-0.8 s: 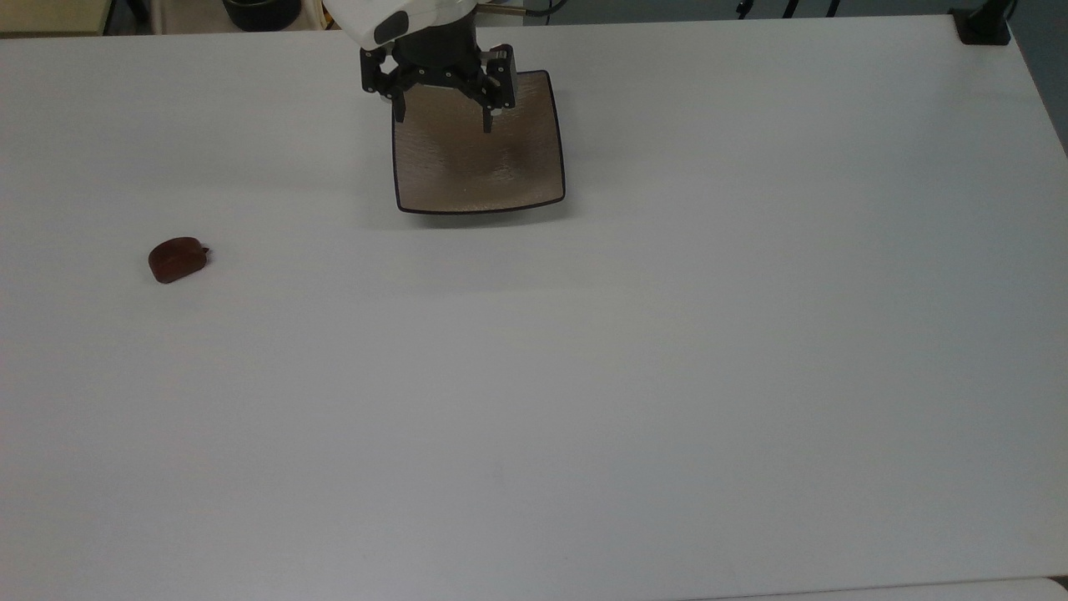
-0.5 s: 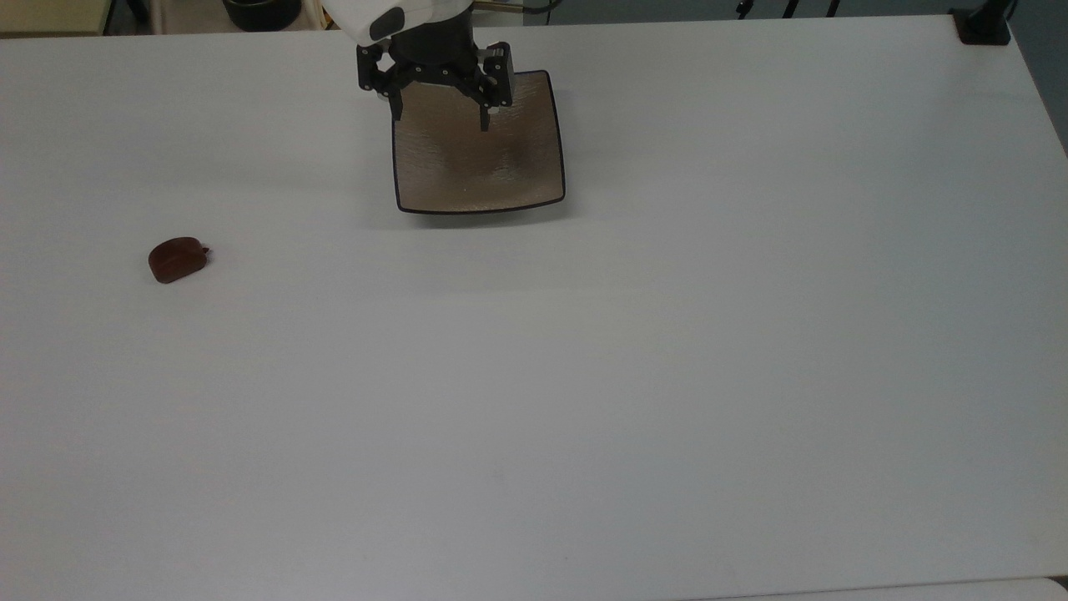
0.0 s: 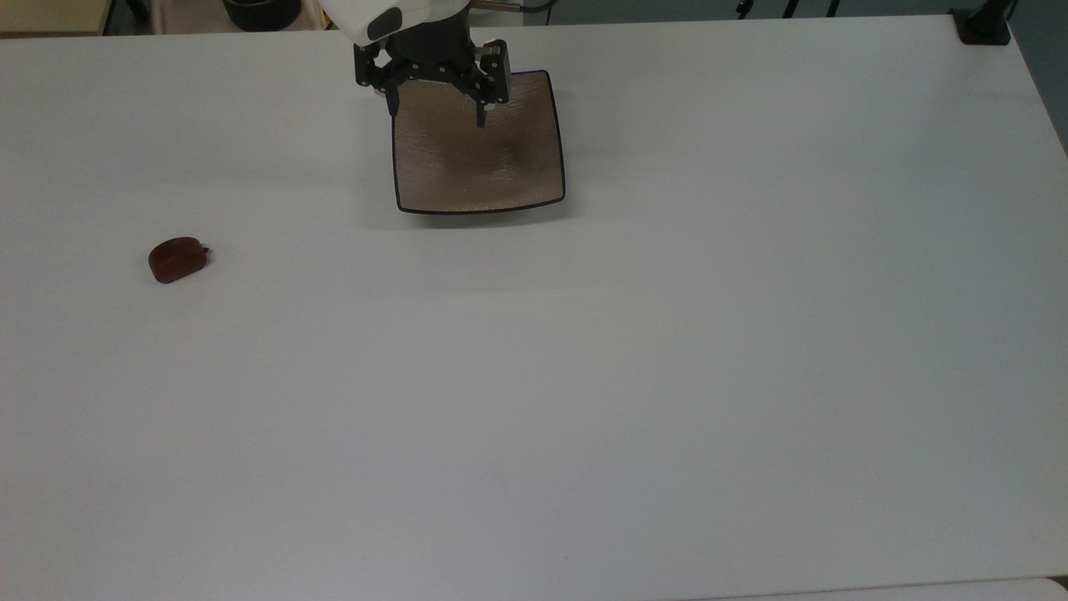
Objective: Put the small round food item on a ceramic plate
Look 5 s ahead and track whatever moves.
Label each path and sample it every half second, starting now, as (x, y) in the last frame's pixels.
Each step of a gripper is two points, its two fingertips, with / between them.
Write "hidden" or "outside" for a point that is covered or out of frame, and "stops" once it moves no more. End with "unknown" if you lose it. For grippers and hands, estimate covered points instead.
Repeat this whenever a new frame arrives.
small reddish-brown food item: (179, 259) (179, 259) (179, 259) (179, 259) (179, 259) (179, 262) (178, 270) (189, 262) (281, 184) (388, 133) (477, 136)
gripper: (396, 110)/(475, 119) (387, 101)/(463, 123) (320, 123)/(373, 168) (238, 170)/(269, 223) (188, 206)/(209, 263) (172, 241)/(189, 297) (177, 265)/(184, 286) (185, 263)/(191, 274) (239, 177)/(249, 183) (385, 119)/(394, 122) (461, 119)/(498, 127)

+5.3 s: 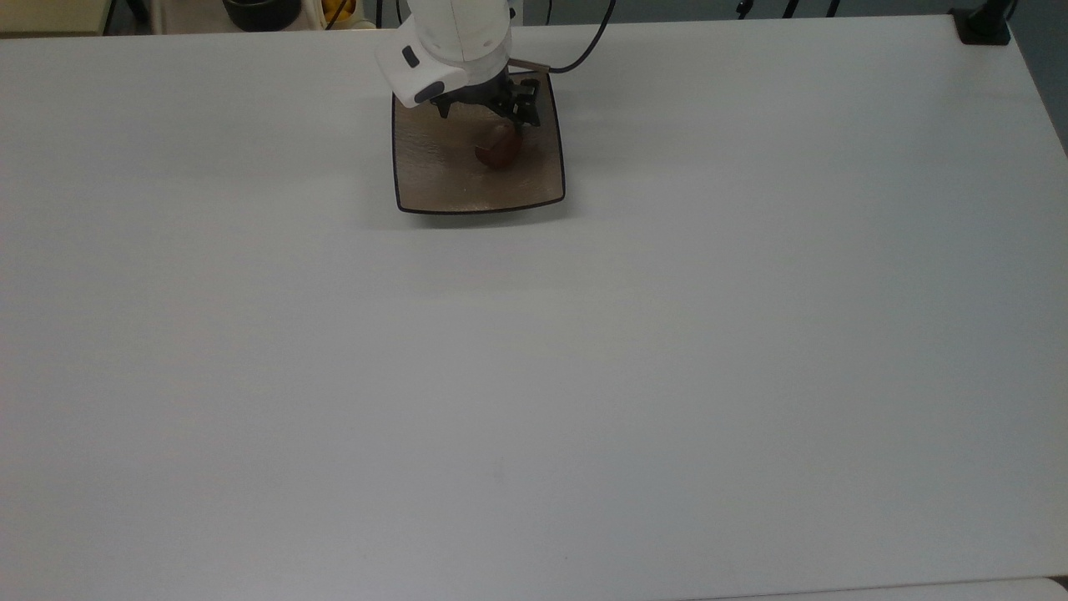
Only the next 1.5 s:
gripper: (446, 113)/(514, 128) (431, 95)/(509, 101) (409, 63)/(496, 63) (427, 77)/(515, 77)

